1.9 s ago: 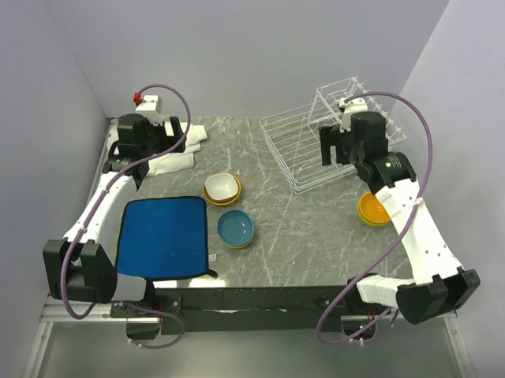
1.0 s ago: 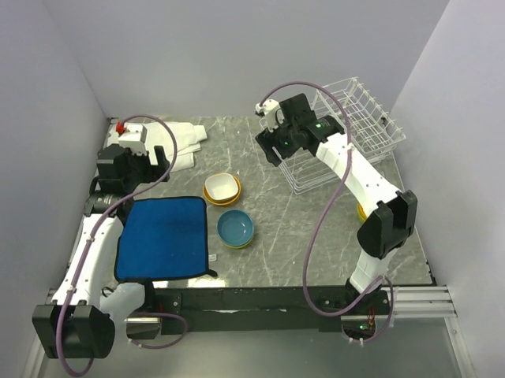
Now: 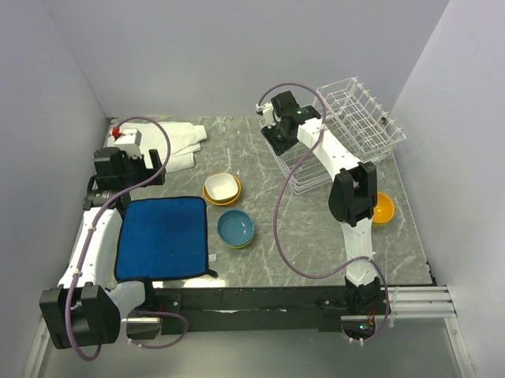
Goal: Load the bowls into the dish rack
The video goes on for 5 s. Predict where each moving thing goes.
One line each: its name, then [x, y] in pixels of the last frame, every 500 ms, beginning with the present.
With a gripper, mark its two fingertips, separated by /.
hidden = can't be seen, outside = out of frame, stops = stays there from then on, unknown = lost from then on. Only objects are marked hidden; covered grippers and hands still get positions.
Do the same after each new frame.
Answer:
white wire dish rack: [331, 135] [332, 136] [331, 139] [323, 146] [317, 149] [316, 148] [312, 147] [308, 142] stops
robot's left gripper: [138, 169]/[165, 169] [139, 168]/[166, 168] [140, 172]/[166, 172] [139, 174]/[166, 174] [138, 177]/[164, 176] [140, 178]/[166, 177] [139, 180]/[165, 179] [140, 180]/[165, 179] [142, 180]/[167, 180] [142, 181]/[167, 179] [123, 187]/[150, 180]
robot's right gripper: [277, 154]/[284, 149] [279, 157]/[282, 155] [285, 164]/[285, 164] [287, 188]/[287, 188] [295, 195]/[295, 195] [310, 197]/[310, 197] [315, 197]/[315, 197] [318, 187]/[318, 187] [321, 181]/[317, 170] [288, 192]/[291, 172] [235, 223]/[241, 208]

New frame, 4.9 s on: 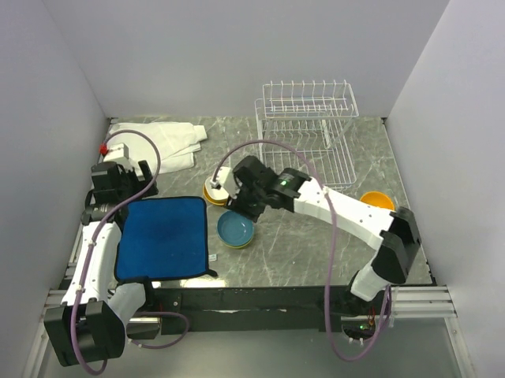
green bowl with white inside: [222, 187] hidden hidden [222, 187] [222, 187] [222, 187] hidden hidden [261, 86] [268, 80] [272, 77]
robot's left gripper: [128, 188]/[154, 181] [112, 190]/[140, 181] [113, 192]/[141, 183] [112, 193]/[141, 184] [113, 195]/[141, 187] [113, 195]/[141, 187] [113, 195]/[142, 187] [117, 191]/[146, 186] [143, 173]/[168, 178] [159, 176]/[181, 186] [153, 177]/[175, 189]
robot's right gripper: [243, 215]/[249, 201] [211, 233]/[220, 221] [198, 207]/[208, 197] [207, 195]/[214, 185] [204, 194]/[212, 185] [207, 198]/[212, 193] [210, 195]/[210, 195] [217, 181]/[217, 181] [254, 95]/[254, 95] [267, 76]/[267, 76] [277, 75]/[277, 75]

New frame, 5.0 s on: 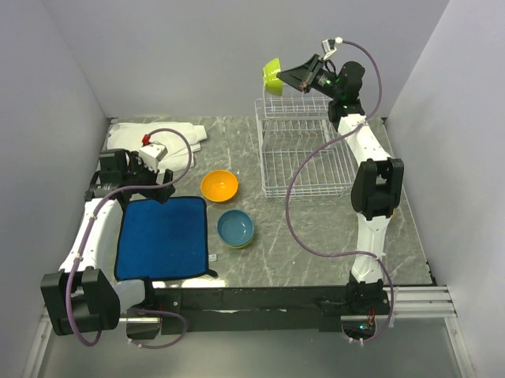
green bowl with white inside: [272, 77] [274, 86] [275, 90] stops
robot's left gripper: [153, 177]/[175, 189] [154, 177]/[175, 190] [158, 178]/[179, 191] [158, 176]/[179, 189] [158, 172]/[180, 185] [147, 167]/[174, 177] [117, 181]/[147, 180] [103, 193]/[134, 186] stops
robot's right gripper: [277, 75]/[277, 75] [279, 85]/[279, 85] [279, 89]/[279, 89] [281, 85]/[283, 91] [297, 85]/[301, 92] [281, 114]/[291, 110] [224, 181]/[230, 167] [210, 194]/[217, 182] [203, 201]/[210, 187] [207, 200]/[210, 194] [210, 197]/[210, 197]

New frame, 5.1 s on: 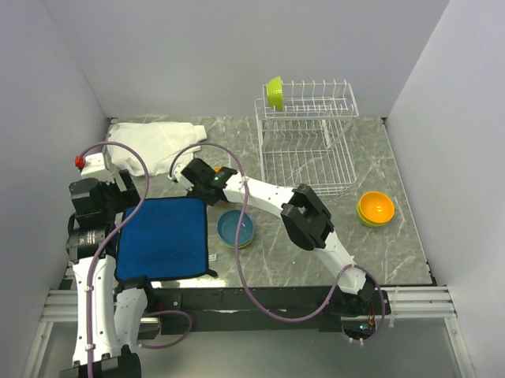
orange bowl: [219, 183] [222, 157] [272, 71] [294, 67] [293, 72] [293, 75] [292, 77] [293, 76] [294, 74] [296, 76] [293, 81]
robot's left gripper: [102, 195]/[133, 187] [108, 186]/[139, 180] [152, 157]/[176, 164] [157, 144]/[178, 160] [153, 143]/[173, 160] [160, 144]/[180, 161] [161, 146]/[180, 163] [167, 147]/[185, 164] [174, 147]/[191, 165] stops
robot's right gripper: [210, 196]/[210, 196] [206, 168]/[206, 168] [276, 73]/[276, 73] [304, 64]/[304, 64] [301, 69]/[301, 69] [300, 71]/[300, 71] [298, 73]/[298, 73] [299, 73]/[299, 73] [302, 71]/[302, 71] [302, 72]/[302, 72] [293, 78]/[293, 78]

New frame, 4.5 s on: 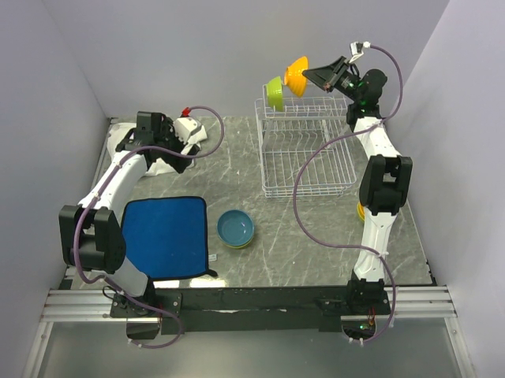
orange bowl: [296, 76] [293, 81] [290, 86] [288, 91] stops
robot's left gripper: [174, 145]/[191, 163] [173, 145]/[191, 163] [174, 147]/[192, 165] [176, 146]/[194, 164] [178, 146]/[195, 163] [179, 144]/[197, 161] [165, 124]/[189, 138] [142, 160]/[172, 168] [123, 182]/[155, 185] stops
robot's right gripper: [302, 72]/[302, 72] [292, 79]/[292, 79] [292, 81]/[292, 81] [293, 85]/[293, 85] [292, 85]/[293, 86] [297, 82]/[299, 84] [296, 93]/[304, 88] [246, 227]/[250, 213] [227, 246]/[231, 236] [218, 245]/[222, 236] [218, 235]/[219, 231]

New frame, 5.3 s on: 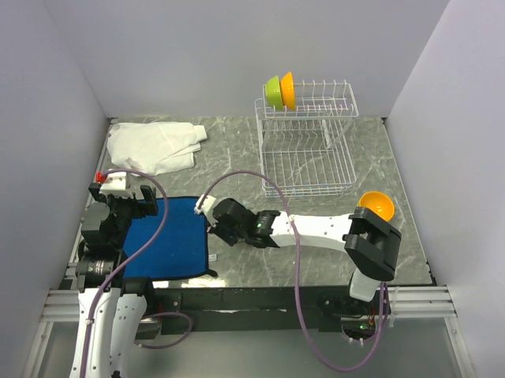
blue bowl: hidden hidden [268, 95] [306, 64] [304, 69] [302, 75] [301, 83] [301, 88] stops
robot's left gripper: [123, 186]/[154, 187] [124, 183]/[155, 184] [146, 160]/[172, 165] [179, 122]/[201, 134] [181, 125]/[200, 142] [179, 140]/[195, 159] [185, 143]/[200, 164] [188, 145]/[202, 166] [191, 145]/[204, 167] [178, 148]/[194, 170] [123, 158]/[155, 171]
robot's right gripper: [221, 232]/[221, 232] [223, 225]/[223, 225] [257, 107]/[257, 107] [307, 61]/[307, 61] [309, 64]/[309, 64] [306, 72]/[306, 72] [306, 77]/[306, 77] [304, 83]/[304, 83] [312, 76]/[311, 81] [332, 78]/[337, 86] [259, 207]/[264, 178]

